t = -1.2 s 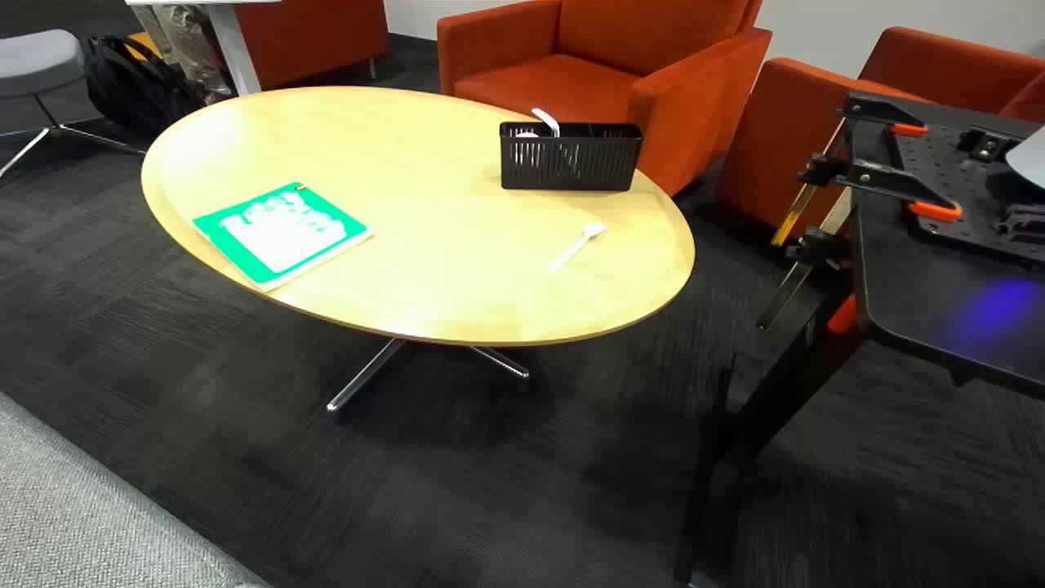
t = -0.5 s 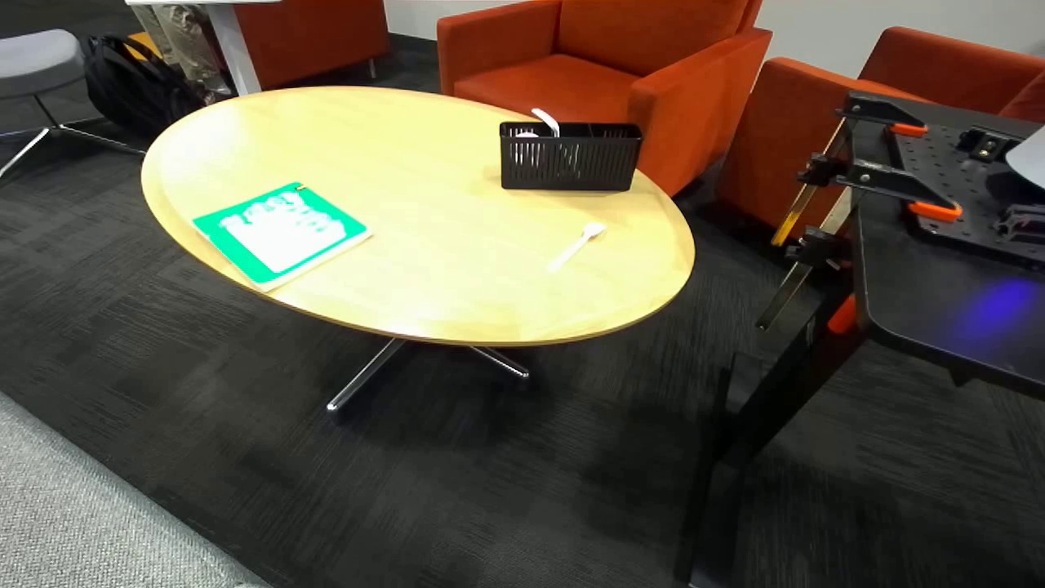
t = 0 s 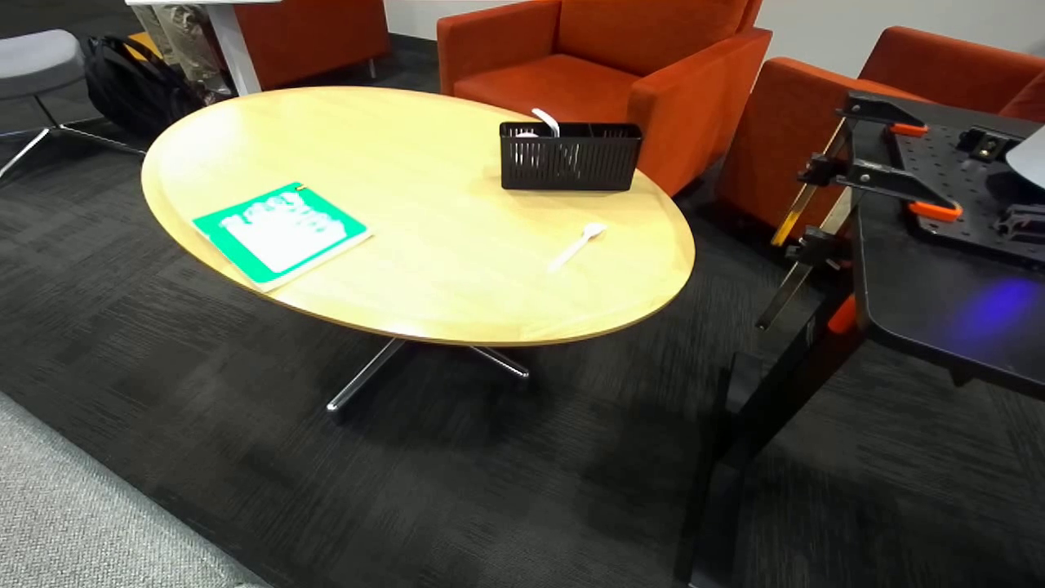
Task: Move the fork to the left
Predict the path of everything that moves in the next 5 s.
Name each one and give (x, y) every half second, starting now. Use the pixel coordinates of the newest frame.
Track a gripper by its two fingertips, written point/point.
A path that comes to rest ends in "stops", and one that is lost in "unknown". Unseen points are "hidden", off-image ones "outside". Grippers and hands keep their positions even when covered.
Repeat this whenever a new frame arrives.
white plastic fork: (578, 245) (578, 245) (578, 245) (578, 245) (578, 245) (578, 245) (578, 245) (578, 245) (578, 245) (565, 230) (524, 185)
gripper: outside (752, 31)/(683, 28) (747, 31)/(678, 26) (662, 120)/(593, 108) (644, 180)/(588, 163) (629, 217)/(579, 197) (624, 232)/(578, 212) (619, 236)/(577, 218) (599, 239)/(584, 233) (583, 230)/(577, 228) (535, 174)/(528, 170)

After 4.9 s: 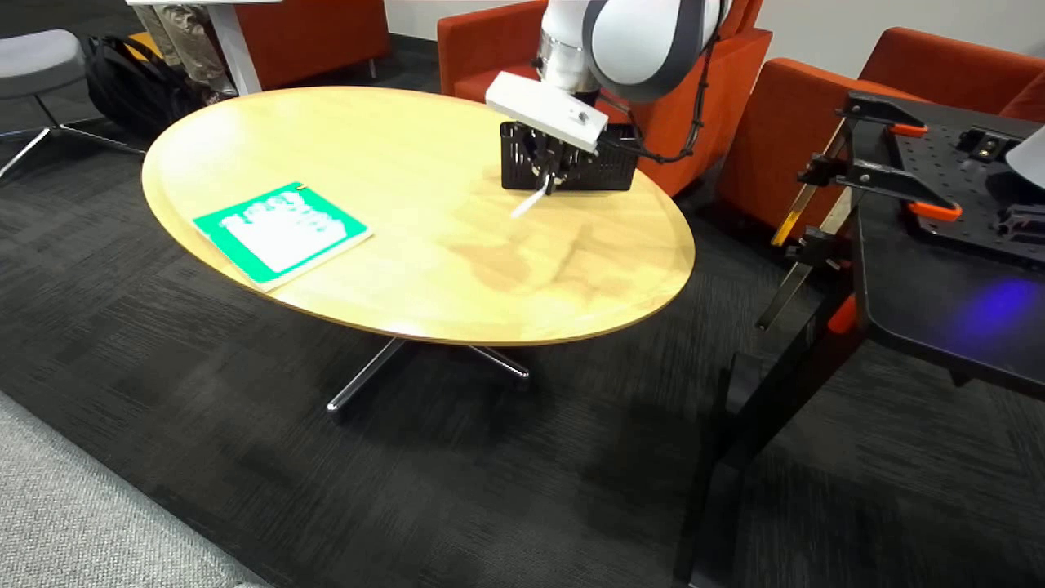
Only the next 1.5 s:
white plastic fork: (539, 193) (485, 170) (461, 221) (465, 271)
gripper: (549, 189)/(542, 186) (493, 159)/(486, 157) (466, 209)/(458, 209) (469, 254)/(459, 254)

